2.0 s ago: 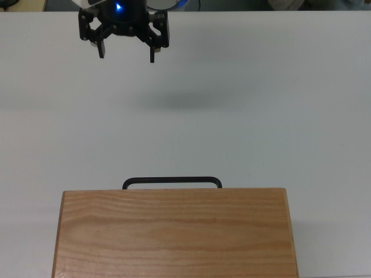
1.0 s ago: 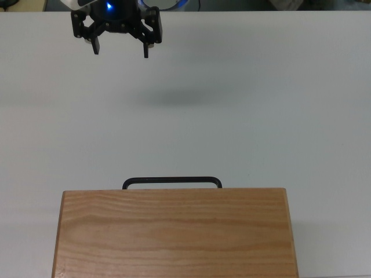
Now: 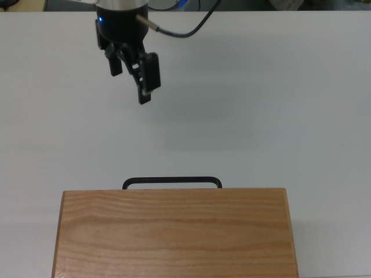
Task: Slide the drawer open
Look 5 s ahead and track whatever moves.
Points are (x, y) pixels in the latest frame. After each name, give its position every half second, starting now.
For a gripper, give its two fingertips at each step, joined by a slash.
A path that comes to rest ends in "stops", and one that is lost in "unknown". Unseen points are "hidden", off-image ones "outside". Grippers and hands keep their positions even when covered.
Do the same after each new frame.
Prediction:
wooden drawer with black handle: (174, 264) (174, 264) (174, 264) (174, 264) (174, 264) (174, 261) (174, 235) (174, 196) (174, 163) (173, 144) (173, 133)
gripper: (118, 76)/(144, 101) (147, 91)/(152, 121) (155, 130)/(162, 158) (157, 166)/(167, 194) (160, 179)/(167, 196) (162, 186)/(164, 192) (160, 161)/(163, 167) (160, 128)/(163, 133) (160, 98)/(163, 102) (161, 80)/(163, 84) (161, 68)/(163, 72)

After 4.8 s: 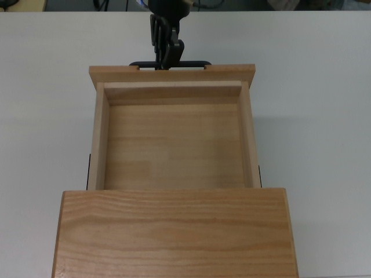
gripper: (161, 71)/(163, 76) (153, 60)/(157, 67) (145, 40)/(156, 57) (147, 18)/(177, 36) outside outside outside outside outside outside outside

